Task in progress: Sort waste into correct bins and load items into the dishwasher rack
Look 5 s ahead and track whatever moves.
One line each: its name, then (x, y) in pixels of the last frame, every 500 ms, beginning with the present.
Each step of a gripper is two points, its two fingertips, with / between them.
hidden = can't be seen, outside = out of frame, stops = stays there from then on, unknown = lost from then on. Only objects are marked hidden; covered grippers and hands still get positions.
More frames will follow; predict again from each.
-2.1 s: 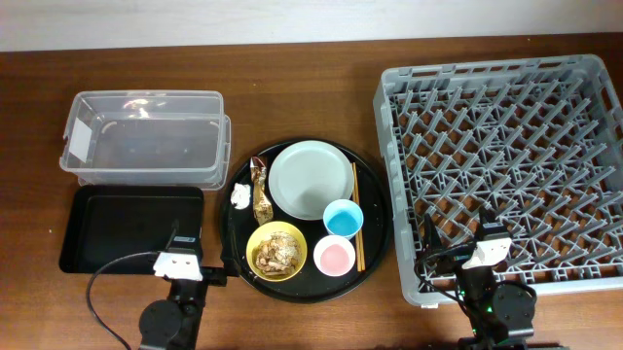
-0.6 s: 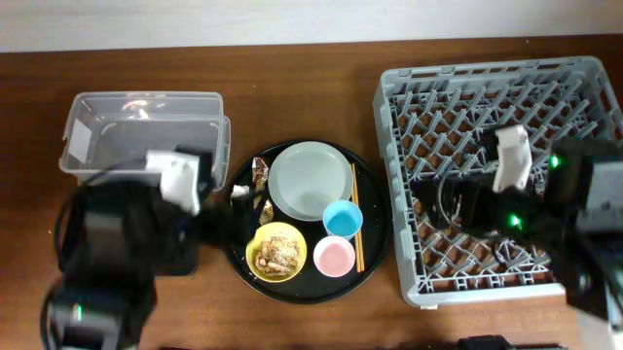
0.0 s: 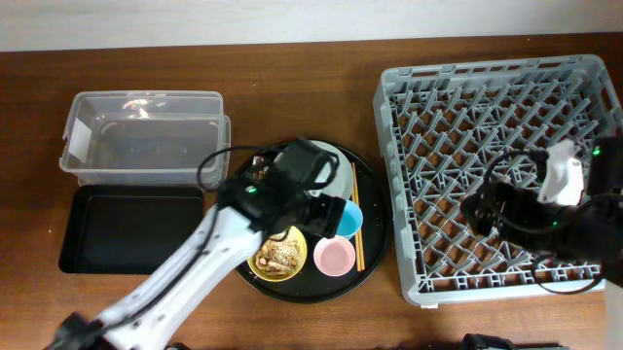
blue cup: (343, 219) (350, 201) (343, 159) (393, 188) (533, 236) (518, 236) (518, 236) hidden (518, 236) stops
pink cup: (334, 256) (337, 251) (337, 251) (337, 251) (337, 251) (337, 251) (337, 251) (341, 262) (379, 175) (398, 185) (598, 229)
robot's left gripper: (299, 201)/(340, 216) (338, 199)/(338, 199) (338, 156)/(338, 156) (355, 155)/(362, 176) (337, 144)/(352, 158) (254, 163)/(301, 171) (255, 201)/(300, 213) (327, 256)/(327, 256) (358, 170)/(358, 170) (361, 164)/(364, 181) (308, 163)/(337, 169)
robot's right gripper: (462, 204)/(513, 223) (431, 233)/(470, 236) (373, 216)/(393, 192) (369, 209)/(384, 193) (516, 221)/(540, 238) (414, 226)/(452, 222) (457, 195)/(501, 207) (464, 215)/(513, 229) (395, 202)/(422, 161) (391, 208)/(403, 182) (594, 209)/(612, 239)

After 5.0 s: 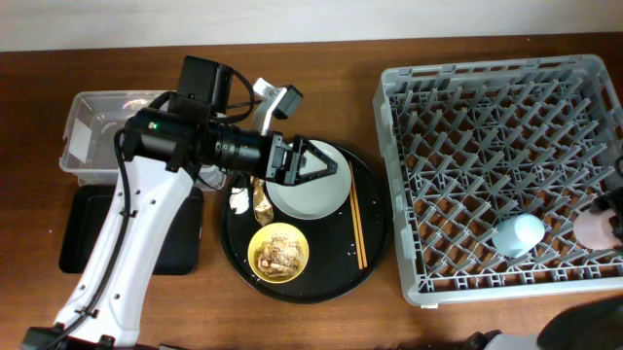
pink cup: (598, 229) (587, 235) (577, 240) stops
pale grey plate: (309, 180) (309, 180) (309, 180) (309, 200) (520, 120) (514, 141) (507, 172) stops
wooden chopstick: (354, 215) (354, 215) (354, 215) (353, 214) (353, 214) (353, 214) (354, 214) (353, 215) (348, 218) (361, 210) (416, 168)
gold foil wrapper: (260, 191) (260, 191) (260, 191) (256, 205) (256, 205) (256, 205) (256, 205) (256, 204) (257, 201) stops
robot's left gripper: (308, 163)/(337, 169) (243, 157)/(288, 164) (116, 208)/(183, 197) (116, 208)/(183, 197) (119, 229)/(186, 217) stops
robot's right gripper: (594, 209)/(612, 239) (453, 169)/(490, 174) (320, 200)/(346, 208) (349, 206)/(350, 206) (573, 131)/(574, 131) (522, 110)/(549, 107) (343, 217)/(360, 215) (339, 208)/(354, 205) (341, 217)/(352, 215) (346, 227)/(347, 227) (396, 174)/(418, 171)

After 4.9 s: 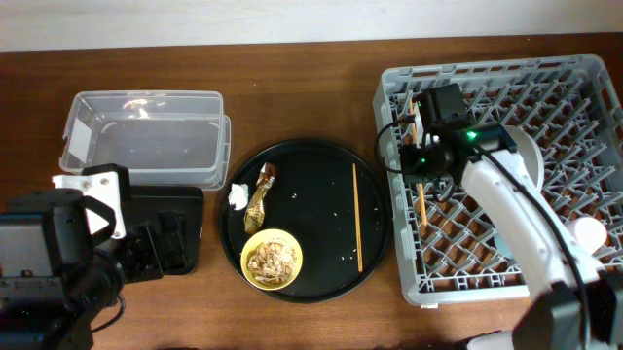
wooden chopstick: (357, 217) (350, 219) (375, 196) (399, 174) (409, 165) stops
gold foil wrapper: (259, 198) (259, 198) (259, 198) (260, 198) (260, 197) (260, 197) (260, 199) (246, 193) (190, 150) (188, 143) (180, 141)
robot's left gripper: (119, 229)/(186, 218) (119, 230)/(185, 218) (119, 230)/(185, 218) (119, 230)/(185, 218) (119, 229)/(186, 217) (119, 229)/(186, 217) (246, 181)/(287, 184) (269, 174)/(269, 174) (168, 117)/(194, 104) (226, 188)/(254, 185) (177, 120)/(190, 115)
robot's right gripper: (411, 167)/(422, 166) (349, 225)/(357, 224) (410, 162)/(431, 159) (491, 259)/(563, 242) (448, 209)/(501, 206) (439, 212)/(490, 208) stops

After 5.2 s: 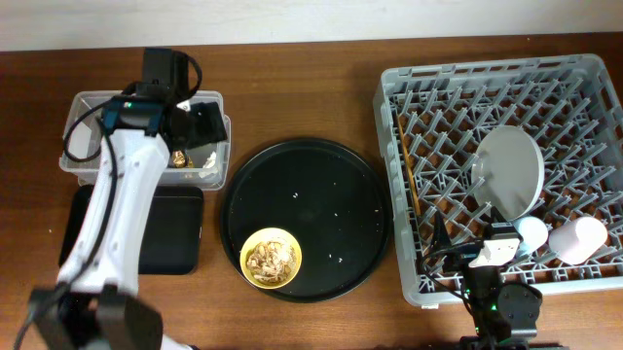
yellow bowl: (271, 258) (271, 258) (224, 237) (166, 211) (144, 207) (226, 179) (373, 135) (432, 133) (419, 142) stops
beige food scraps: (270, 261) hidden hidden (156, 232) (141, 242) (138, 239) (136, 237) (136, 237) (136, 237) hidden hidden
robot's left gripper: (170, 140)/(217, 128) (290, 264)/(305, 267) (306, 236)/(306, 236) (162, 199)/(162, 199) (128, 202)/(128, 202) (190, 200)/(190, 200) (394, 122)/(394, 122) (441, 132)/(441, 132) (375, 117)/(387, 97) (135, 258)/(200, 257) (146, 203)/(209, 205)

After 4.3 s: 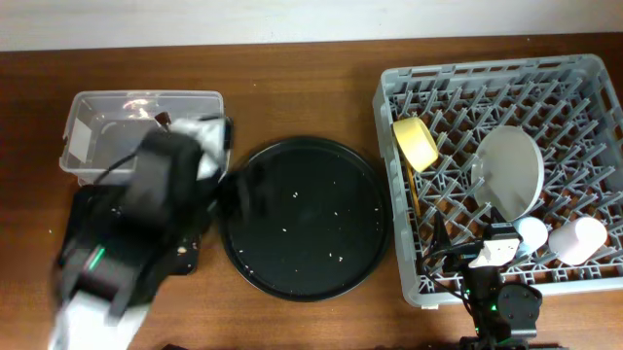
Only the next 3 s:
robot's left gripper: (229, 181)/(281, 176) (123, 232)/(193, 236) (156, 221)/(212, 221) (169, 223)/(221, 223) stops

